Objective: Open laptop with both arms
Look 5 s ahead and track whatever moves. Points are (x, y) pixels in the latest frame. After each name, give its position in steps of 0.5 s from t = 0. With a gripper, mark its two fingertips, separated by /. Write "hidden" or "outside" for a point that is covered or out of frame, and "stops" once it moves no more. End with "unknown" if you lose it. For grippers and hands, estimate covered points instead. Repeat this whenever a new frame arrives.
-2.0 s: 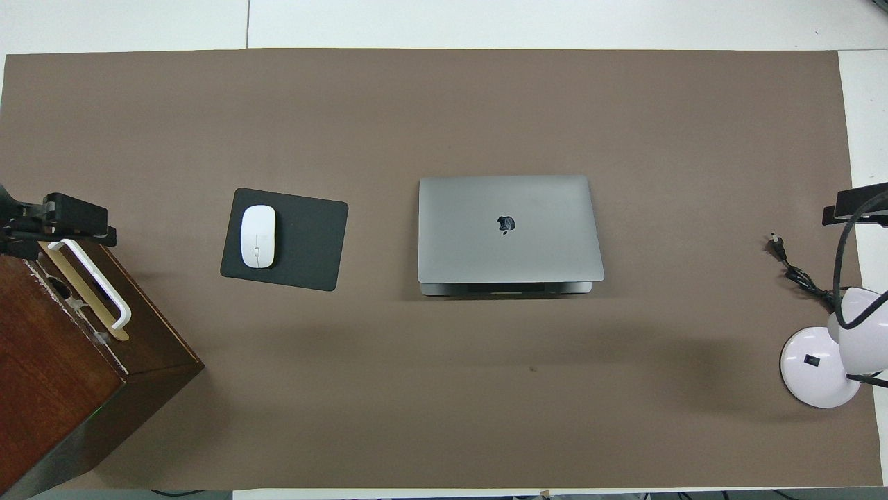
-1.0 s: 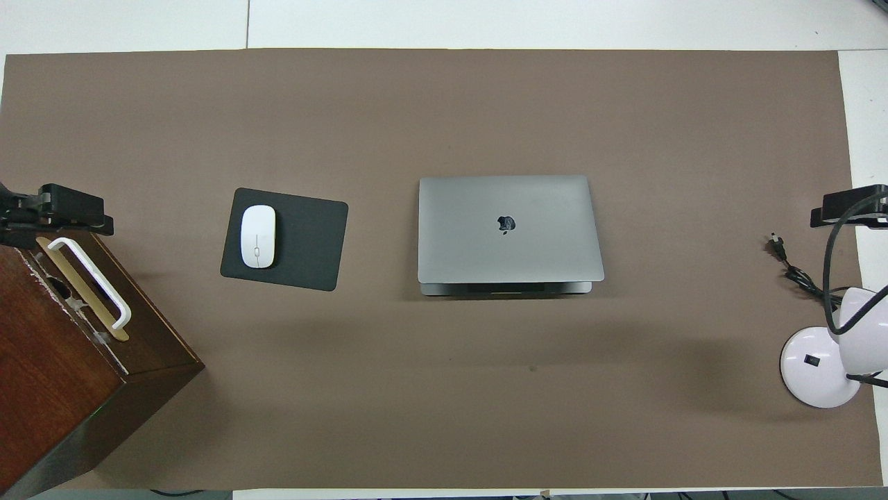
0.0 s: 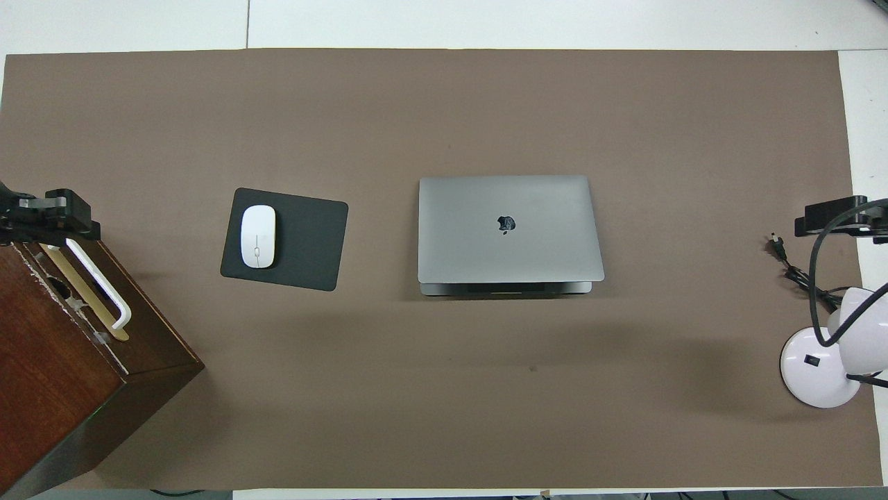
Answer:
robot's left gripper: (94, 229)/(59, 236) (90, 227)/(90, 227) (168, 230)/(167, 230) (236, 247)/(235, 247) (288, 269)/(288, 269) (341, 284)/(341, 284) (386, 292)/(385, 292) (406, 294)/(405, 294) (416, 289)/(415, 289) (425, 276)/(424, 276) (428, 270)/(428, 270)
robot's right gripper: (876, 234)/(802, 227) (875, 236)/(801, 230) (876, 237)/(802, 232) (825, 231)/(761, 222) (702, 227)/(654, 198) (628, 229)/(585, 207) (576, 254)/(539, 234) (532, 290)/(514, 255) (521, 295)/(507, 258) (528, 291)/(512, 254) (533, 286)/(518, 249)

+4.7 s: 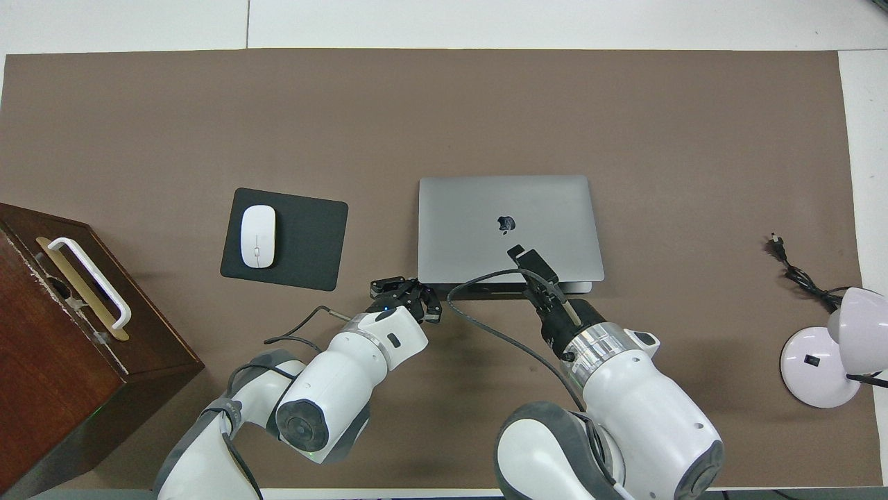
robot's right gripper: (529, 288)/(514, 251) (535, 285)/(519, 248) (534, 284)/(519, 247) (533, 285)/(521, 247) (511, 307)/(500, 267) (510, 309)/(498, 270) (516, 296)/(504, 256) (519, 280)/(508, 240) (521, 269)/(510, 228) (514, 241)/(505, 198) (519, 207)/(512, 161)

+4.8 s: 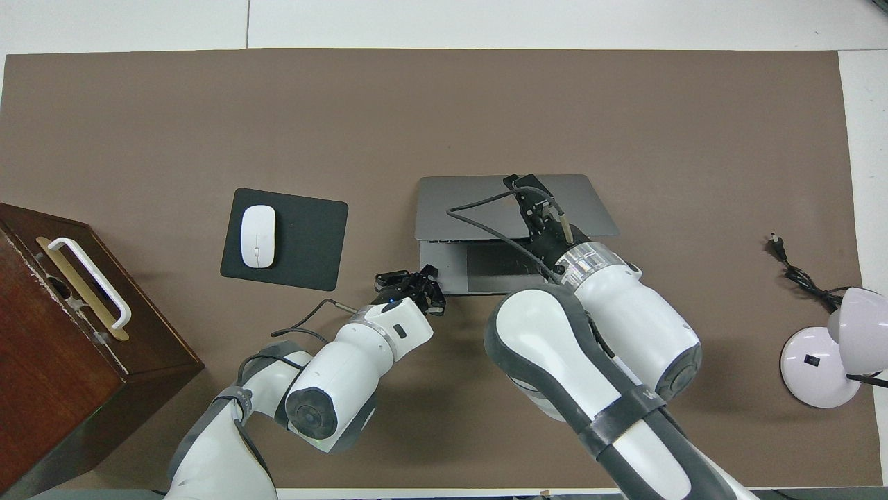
silver laptop: (511, 233) (511, 233) (509, 231) (509, 215) stops
robot's left gripper: (430, 267)/(430, 266) (430, 267)/(430, 266) (430, 267)/(430, 266) (430, 267)/(430, 266) (430, 267)/(430, 266) (430, 267)/(430, 266) (430, 267)/(430, 266) (430, 266)/(430, 265) (419, 262)/(418, 262) (395, 264)/(394, 264) (330, 266)/(329, 266)
robot's right gripper: (517, 224)/(509, 180) (520, 194)/(514, 147) (522, 172)/(518, 123) (533, 144)/(533, 92) (541, 129)/(544, 76) (544, 114)/(549, 57) (442, 135)/(441, 78) (396, 67)/outside outside outside outside

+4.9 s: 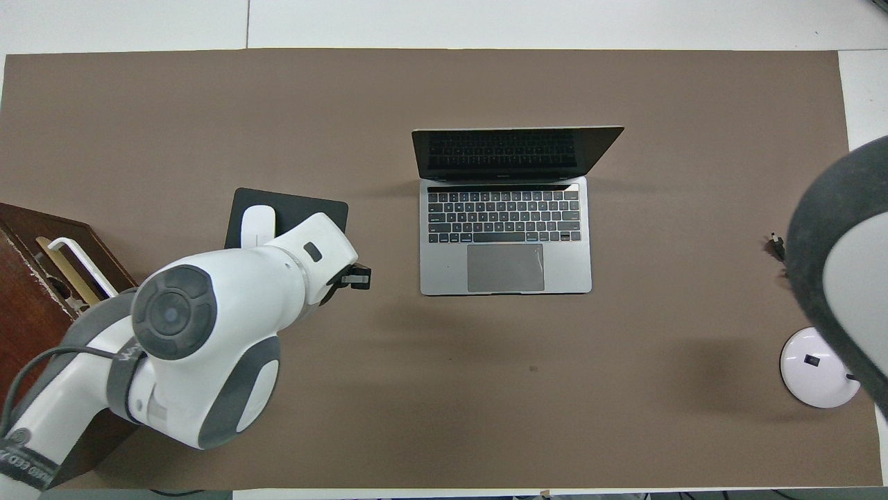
robot's left gripper: (348, 264)/(348, 264) (254, 271)/(248, 270) (211, 270)/(168, 265) (125, 279)/(61, 268) (73, 260)/(4, 261) (51, 218)/outside (60, 248)/outside (61, 232)/outside (63, 233)/outside (64, 234)/outside (62, 240)/outside
robot's right gripper: outside outside outside outside/(821, 98) outside/(834, 197) outside/(868, 247) outside/(859, 274) outside/(851, 287) outside/(854, 277) outside/(851, 259) outside/(855, 272)

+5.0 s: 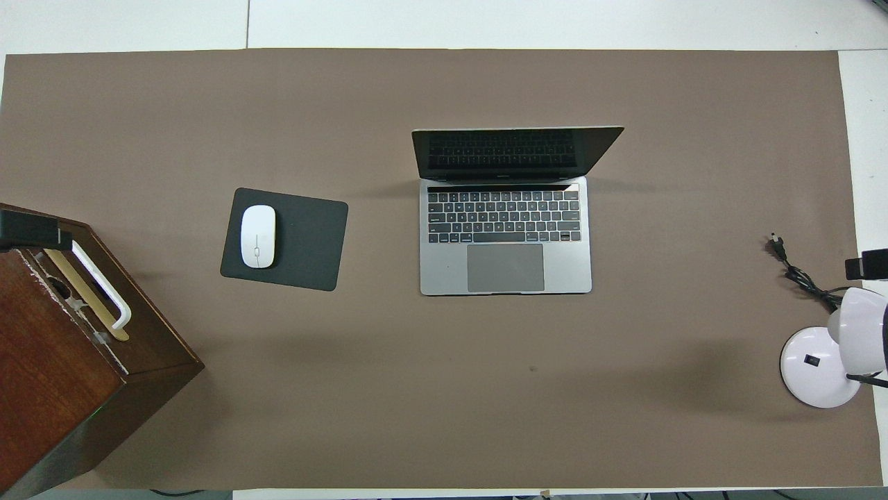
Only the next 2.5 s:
robot's right gripper: outside/(855, 271) outside/(857, 286) outside/(840, 278) outside/(838, 258) outside/(865, 223) outside/(866, 218)

